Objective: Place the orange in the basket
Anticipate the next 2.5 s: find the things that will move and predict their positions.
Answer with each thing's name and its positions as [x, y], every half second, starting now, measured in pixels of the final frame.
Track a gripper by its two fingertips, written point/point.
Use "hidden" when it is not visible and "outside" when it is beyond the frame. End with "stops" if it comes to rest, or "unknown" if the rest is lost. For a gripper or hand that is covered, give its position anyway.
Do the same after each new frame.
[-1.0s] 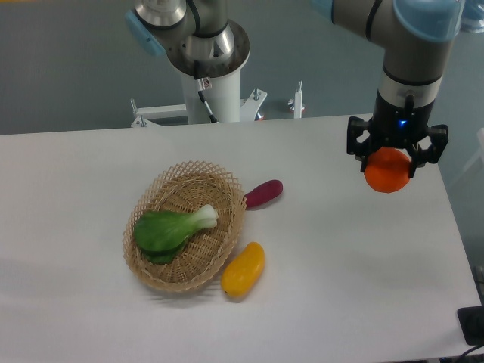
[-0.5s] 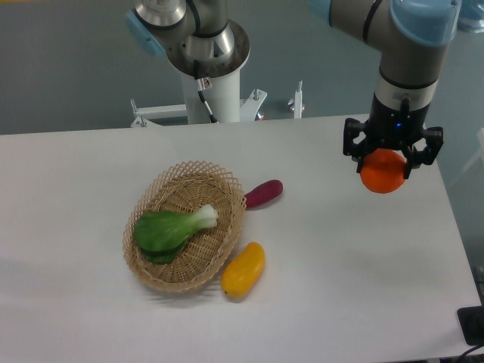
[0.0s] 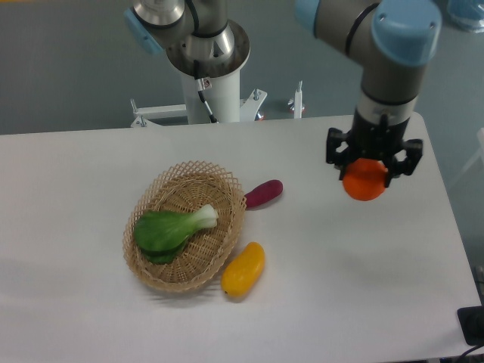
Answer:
orange: [365, 179] [275, 206] [205, 239] [185, 251] [179, 258] [172, 265]
gripper: [384, 183]/[351, 178] [289, 208]/[258, 204] [215, 236]/[185, 233] [189, 256]/[162, 253] [189, 257]/[158, 253] [195, 256]/[152, 250]

